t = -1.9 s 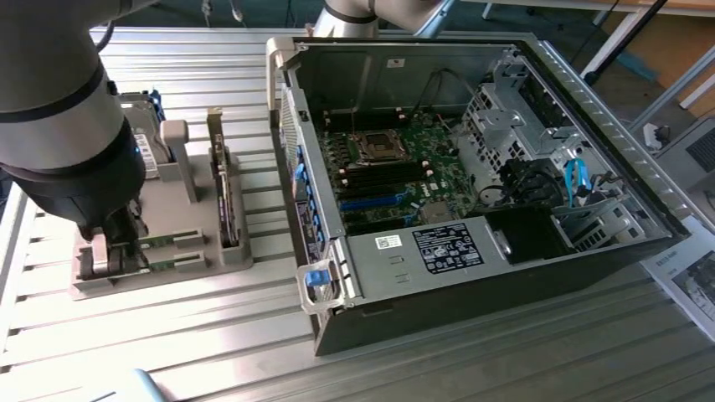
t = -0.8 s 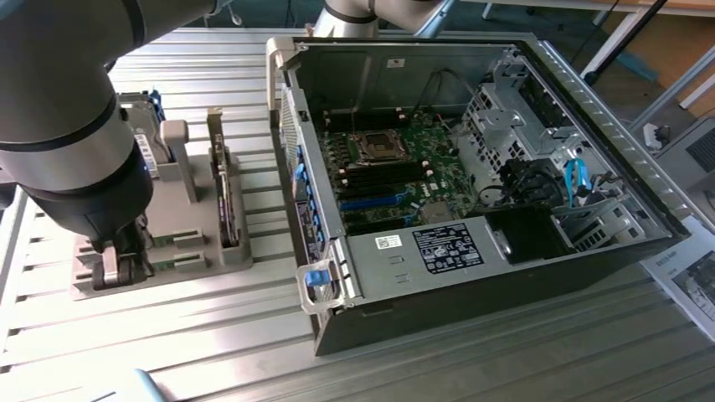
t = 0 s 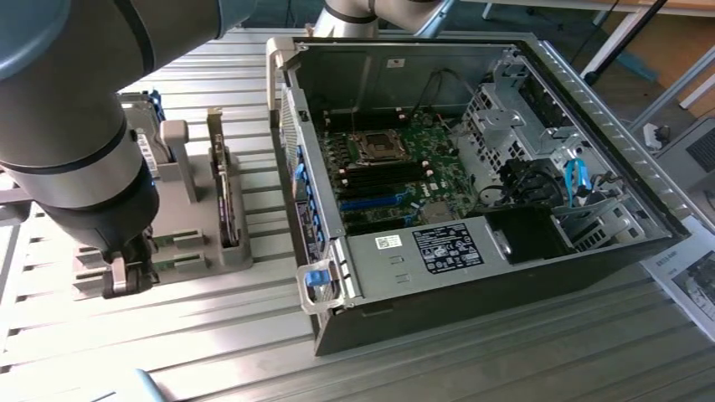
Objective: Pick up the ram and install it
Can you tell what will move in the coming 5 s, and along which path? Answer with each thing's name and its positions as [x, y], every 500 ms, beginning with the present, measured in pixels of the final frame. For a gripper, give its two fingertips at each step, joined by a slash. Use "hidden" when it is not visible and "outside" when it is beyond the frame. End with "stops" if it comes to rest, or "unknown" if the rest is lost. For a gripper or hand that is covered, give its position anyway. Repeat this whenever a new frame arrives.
black two-finger gripper: [139, 286]/[142, 254] [143, 290]/[145, 257] [146, 291]/[147, 260] [148, 290]/[149, 259] [149, 283]/[150, 253] [151, 280]/[152, 251] [151, 282]/[152, 253] [145, 281]/[146, 253] [144, 279]/[145, 253] [143, 276]/[144, 256] [143, 268]/[143, 260]

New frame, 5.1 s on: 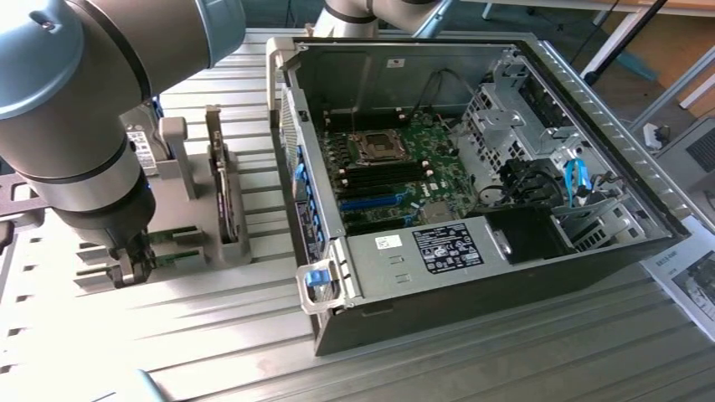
green RAM stick: [140, 265] [140, 265] [138, 263] [135, 258] [131, 254] [128, 250] [120, 239] [109, 225] [98, 211] [87, 197] [77, 181]
black two-finger gripper: [143, 267]/[143, 261] [143, 267]/[143, 261] [142, 265]/[142, 259] [138, 260]/[138, 254] [135, 255]/[135, 249] [131, 250]/[131, 244] [123, 239]/[124, 233] [113, 224]/[113, 218] [103, 209]/[103, 203] [92, 195]/[93, 188] [81, 179]/[82, 172]

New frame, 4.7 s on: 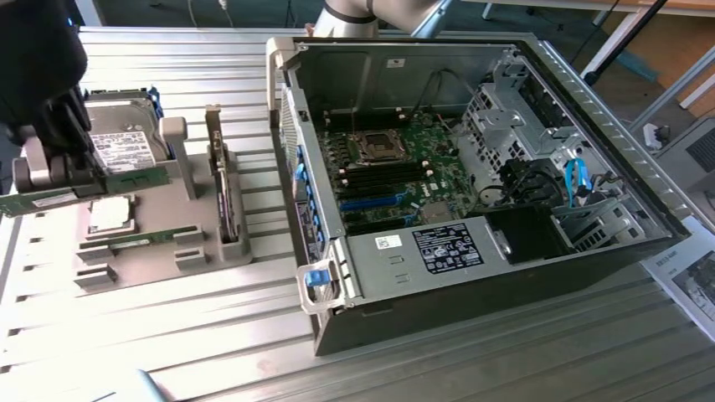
green RAM stick: [83, 191] [73, 174] [63, 157] [56, 143] [75, 143] [113, 141] [163, 138] [191, 137] [218, 135] [249, 134] [281, 133]
black two-finger gripper: [88, 189]/[89, 182] [76, 172]/[78, 165] [64, 155]/[66, 148] [56, 142]/[58, 134] [77, 140]/[79, 132] [118, 138]/[120, 131] [174, 135]/[174, 128] [201, 134]/[201, 127] [228, 132]/[228, 125] [259, 131]/[258, 125] [291, 131]/[289, 124]

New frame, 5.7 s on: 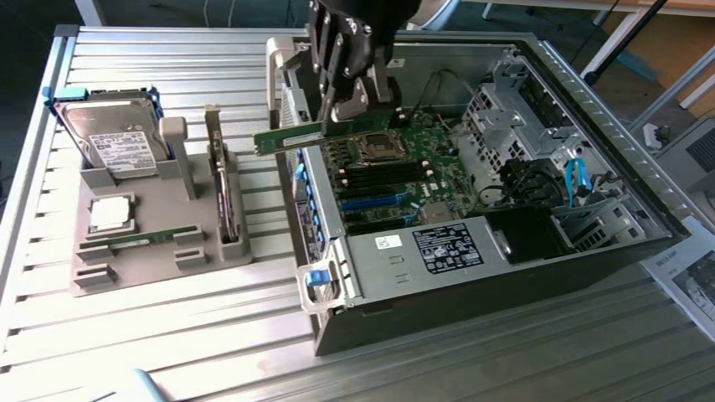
green RAM stick: [326, 131] [362, 130] [388, 130] [408, 130] [425, 130] [442, 130] [459, 130] [475, 129] [486, 129] [497, 128] [507, 128]
black two-finger gripper: [335, 130]/[333, 123] [370, 129]/[368, 122] [398, 128]/[396, 122] [420, 127]/[418, 122] [437, 127]/[435, 122] [454, 127]/[451, 122] [470, 127]/[468, 122] [486, 127]/[484, 122] [497, 127]/[495, 121] [508, 126]/[505, 121] [519, 126]/[516, 120]

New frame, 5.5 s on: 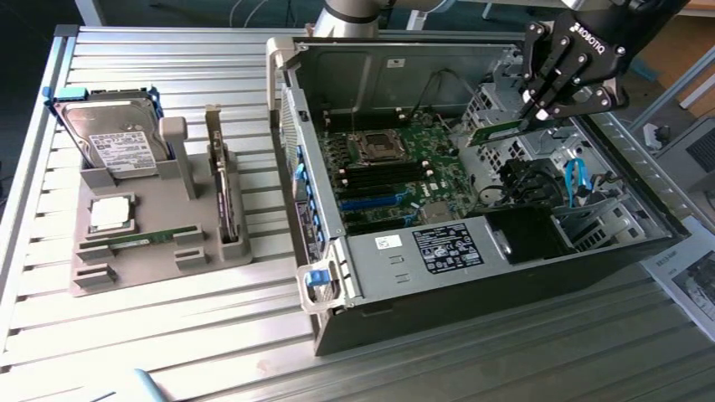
green RAM stick: [518, 127] [510, 129] [501, 131] [493, 133] [482, 134] [466, 135] [448, 137] [432, 140] [419, 142] [411, 146] [408, 151]
black two-finger gripper: [530, 125]/[527, 119] [520, 127]/[518, 121] [511, 129]/[510, 123] [502, 131]/[501, 125] [491, 132]/[490, 127] [476, 134]/[475, 129] [457, 137]/[456, 132] [440, 140]/[439, 134] [426, 143]/[425, 137] [417, 147]/[416, 141] [414, 151]/[413, 145]

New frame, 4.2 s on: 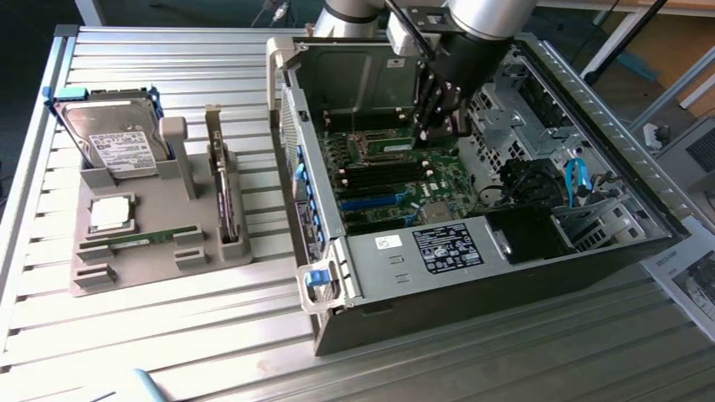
green RAM stick: [413, 143] [409, 148] [407, 152] [404, 155] [401, 159] [398, 164] [394, 168] stops
black two-finger gripper: [420, 144]/[419, 138] [415, 148]/[414, 143] [414, 152]/[413, 147] [411, 155]/[409, 150] [407, 158]/[406, 153] [404, 163]/[403, 157] [401, 168]/[400, 162] stops

